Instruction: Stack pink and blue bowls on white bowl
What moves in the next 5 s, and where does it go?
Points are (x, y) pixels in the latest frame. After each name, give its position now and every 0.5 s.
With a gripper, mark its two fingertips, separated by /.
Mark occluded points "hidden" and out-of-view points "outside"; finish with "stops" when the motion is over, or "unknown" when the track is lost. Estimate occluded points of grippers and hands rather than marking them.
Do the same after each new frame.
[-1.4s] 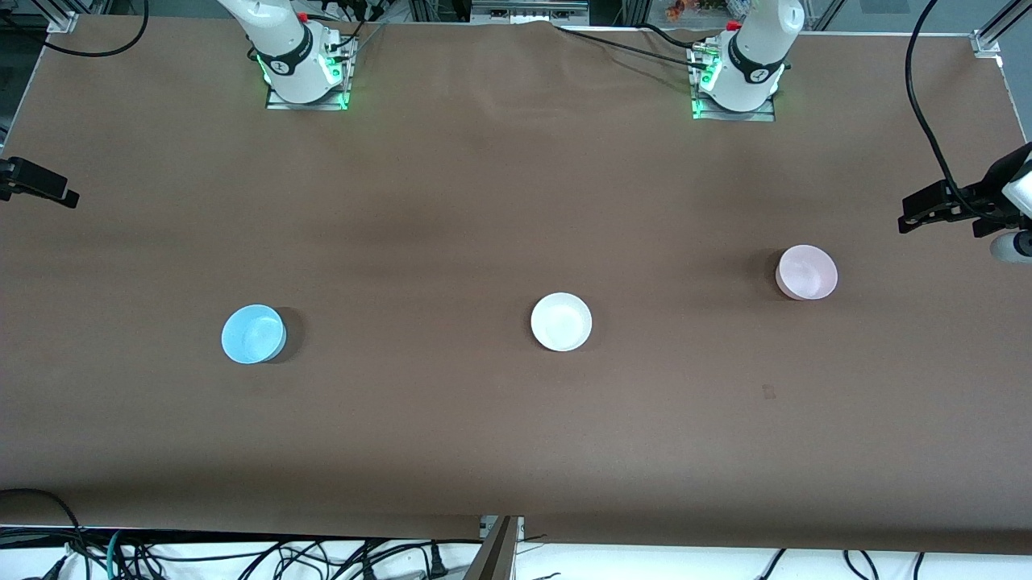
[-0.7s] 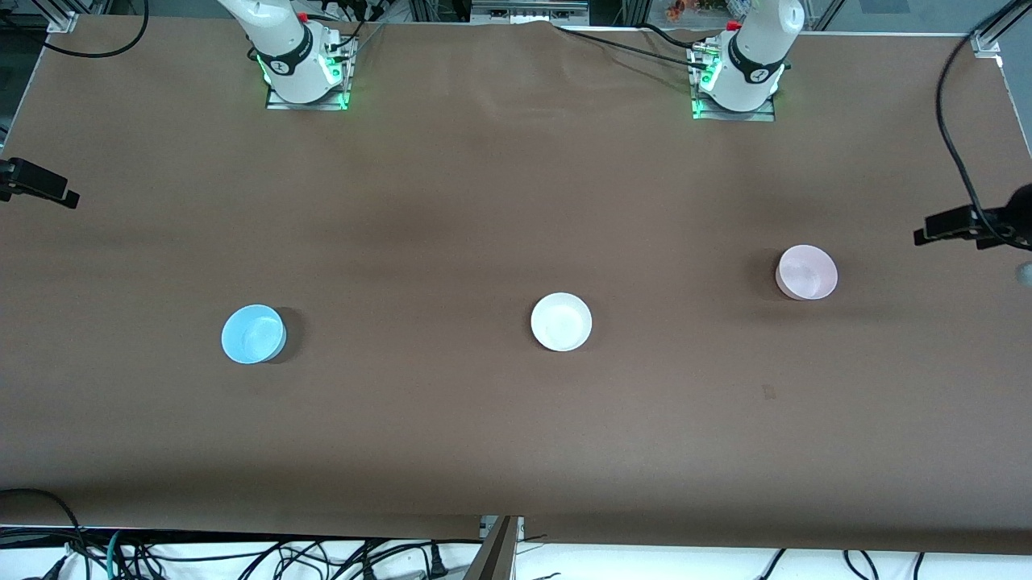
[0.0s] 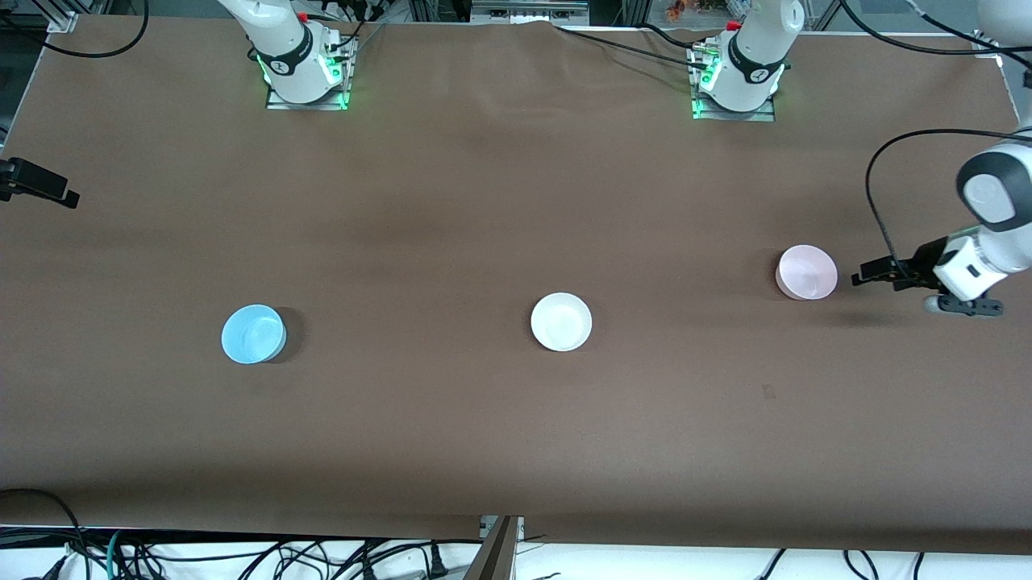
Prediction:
pink bowl: (806, 272) (807, 271) (808, 270) (803, 282) (732, 305) (632, 324) (572, 323) (561, 322) stops
robot's left gripper: (855, 281)/(893, 286) (819, 275)/(850, 283) (822, 274)/(834, 277) (830, 280)/(831, 280) (754, 318)/(755, 318) (653, 324)/(654, 324) (591, 321)/(592, 321) stops

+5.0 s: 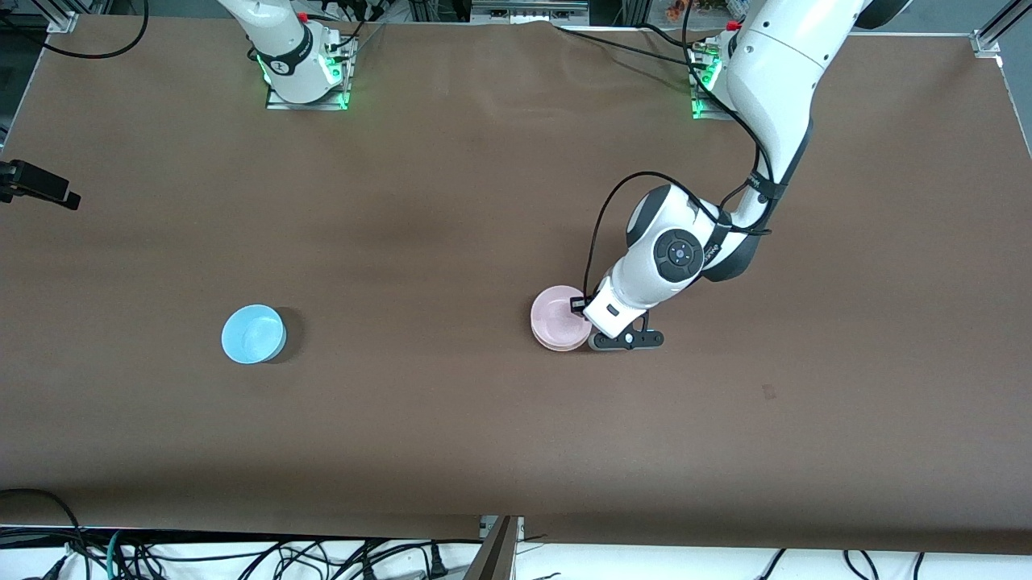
blue bowl: (253, 333) (253, 333) (253, 333) (253, 333) (253, 333) (253, 333) (253, 333) (253, 333) (255, 333) (253, 340) (277, 341)
robot's left gripper: (586, 316)/(589, 316) (582, 321)/(606, 320) (666, 328)/(710, 329) (838, 308)/(889, 306) (914, 235)/(976, 232) (876, 227)/(938, 224) (877, 236)/(939, 232) stops
robot's right gripper: (13, 196)/(74, 203) (13, 196)/(74, 203) (28, 204)/(87, 210) (104, 268)/(154, 272) (186, 326)/(229, 333) (193, 337)/(234, 345) (199, 338)/(238, 345) (206, 333)/(244, 339) (218, 335)/(238, 338) (225, 339)/(227, 339) (237, 336)/(238, 336)

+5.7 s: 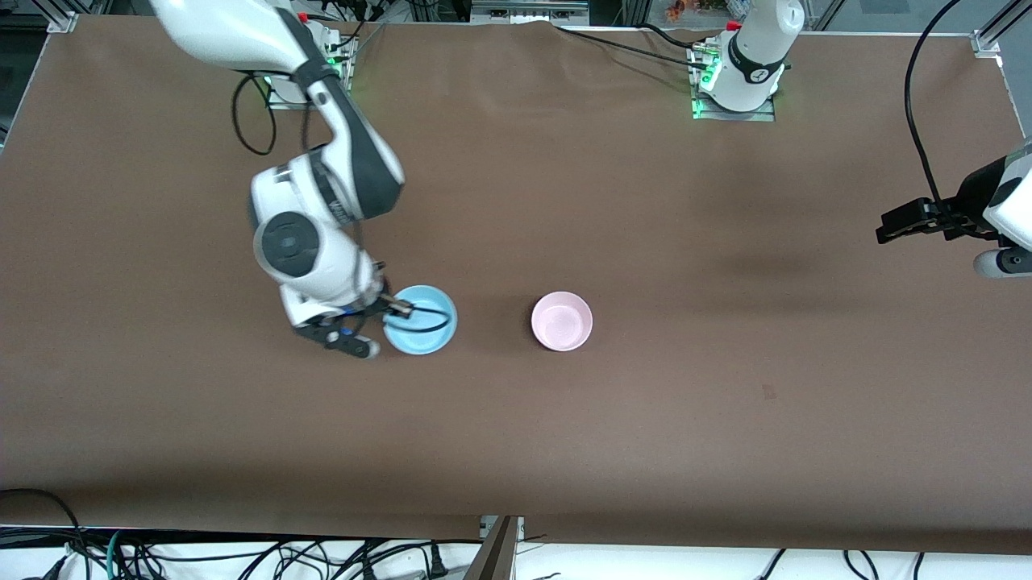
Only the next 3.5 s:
blue bowl: (419, 319) (472, 315) (524, 312) (563, 309) (564, 309) (562, 316) stops
robot's right gripper: (386, 311)/(387, 312) (463, 317)/(464, 318) (517, 312)/(518, 312) (536, 299)/(537, 299) (538, 300)/(539, 300) (533, 309)/(535, 310) (524, 312)/(541, 318) (485, 323)/(503, 332)

